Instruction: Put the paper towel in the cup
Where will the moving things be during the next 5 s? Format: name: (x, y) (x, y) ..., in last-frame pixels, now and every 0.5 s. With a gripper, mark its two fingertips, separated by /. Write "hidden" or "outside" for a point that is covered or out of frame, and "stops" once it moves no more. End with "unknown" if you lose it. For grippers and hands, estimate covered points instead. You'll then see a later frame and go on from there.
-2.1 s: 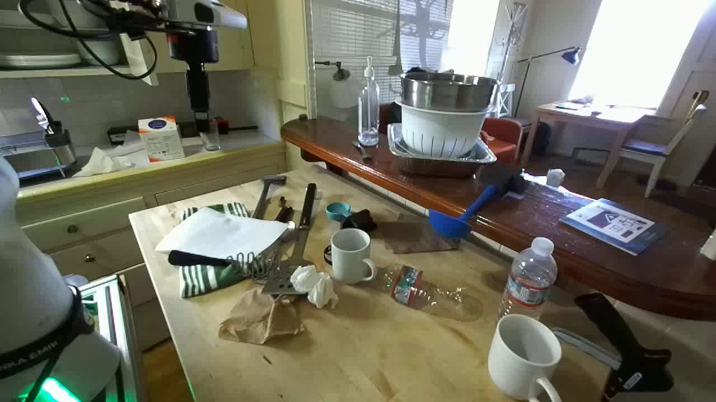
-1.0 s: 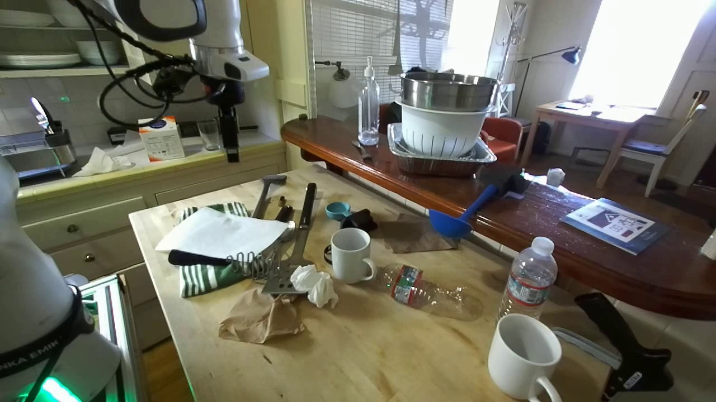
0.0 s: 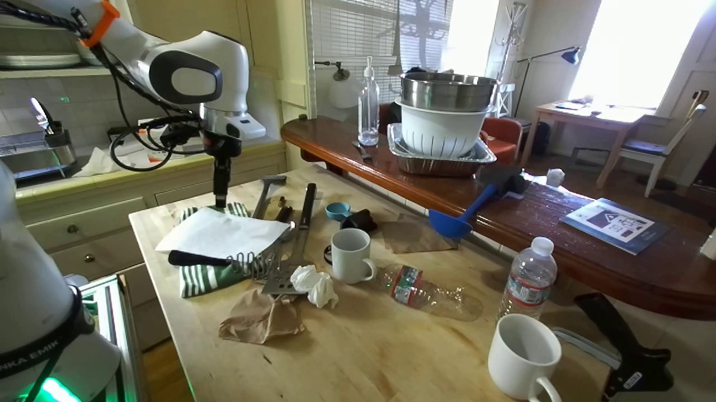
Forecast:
white paper towel sheet: (222, 234) (222, 234) (222, 234) (220, 231) (226, 229) (229, 224) (229, 222) (232, 204) (241, 180) (247, 171) (286, 176)
gripper: (222, 207)/(223, 190) (214, 221)/(220, 205) (228, 234)/(232, 220) (235, 241)/(236, 230) (235, 232)/(235, 229) (235, 226)/(235, 221) (232, 221)/(233, 218) (222, 202)/(222, 202) (234, 171)/(234, 171) (249, 164)/(249, 164) (286, 163)/(286, 163)

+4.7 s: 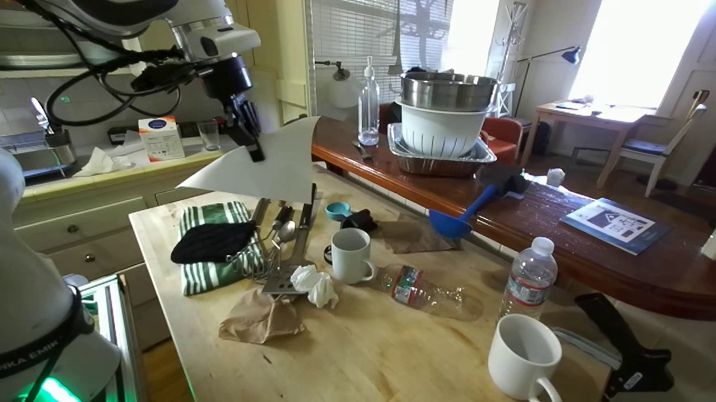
white paper towel sheet: (260, 169) (306, 183) (318, 194) (326, 211) (335, 228) (343, 240) (351, 240) (348, 245) stops
gripper: (260, 162)/(261, 162) (304, 177)/(304, 176) (314, 187)/(314, 186) (329, 198)/(329, 197) (332, 219)/(332, 219) (338, 232)/(338, 232) (347, 229)/(347, 228) (341, 243)/(351, 225) (346, 247)/(363, 215) (348, 229)/(360, 206) (343, 216)/(347, 211)

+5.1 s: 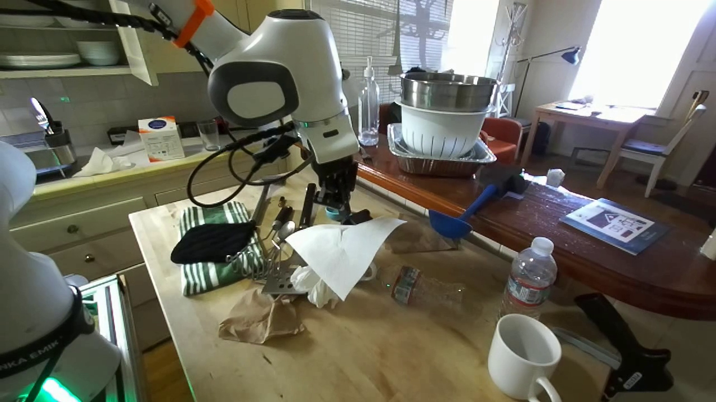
white paper towel sheet: (345, 250) (344, 253) (355, 262) (358, 256) (358, 256) (354, 259) (350, 260) (347, 261) (343, 261) (346, 257) (355, 252)
gripper: (345, 215)/(345, 215) (353, 230)/(353, 230) (358, 246)/(358, 246) (360, 245)/(361, 244) (360, 245)/(361, 244) (357, 248)/(357, 248) (355, 253)/(355, 252) (355, 255)/(355, 254) (354, 256)/(354, 255) (356, 254)/(356, 251) (357, 246)/(360, 226)

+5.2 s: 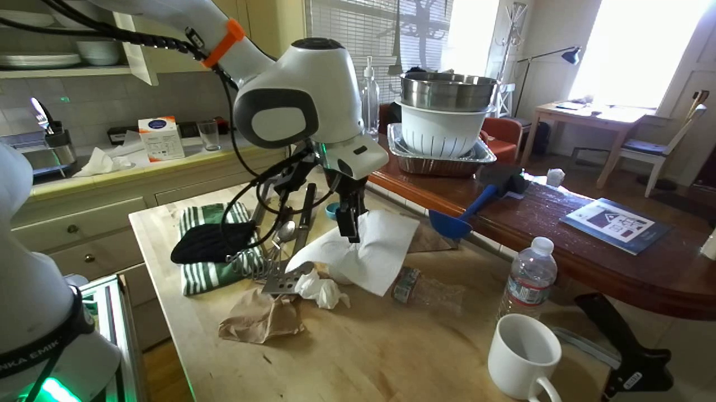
gripper: (355, 241)/(360, 215) (348, 228)/(355, 200) (348, 220)/(354, 202) (350, 223)/(351, 222) (350, 238)/(350, 238) (352, 253)/(353, 253) (352, 256)/(352, 256) (349, 258)/(349, 258) (349, 258)/(349, 258) (350, 257)/(350, 257) (351, 251)/(351, 251)

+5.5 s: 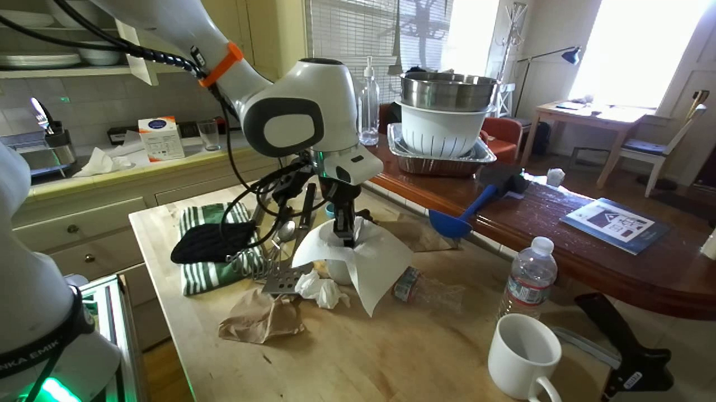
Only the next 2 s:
gripper: (350, 245)/(350, 245) (348, 239)/(348, 238) (347, 230)/(347, 230) (342, 204)/(347, 195) (326, 175)/(336, 155)

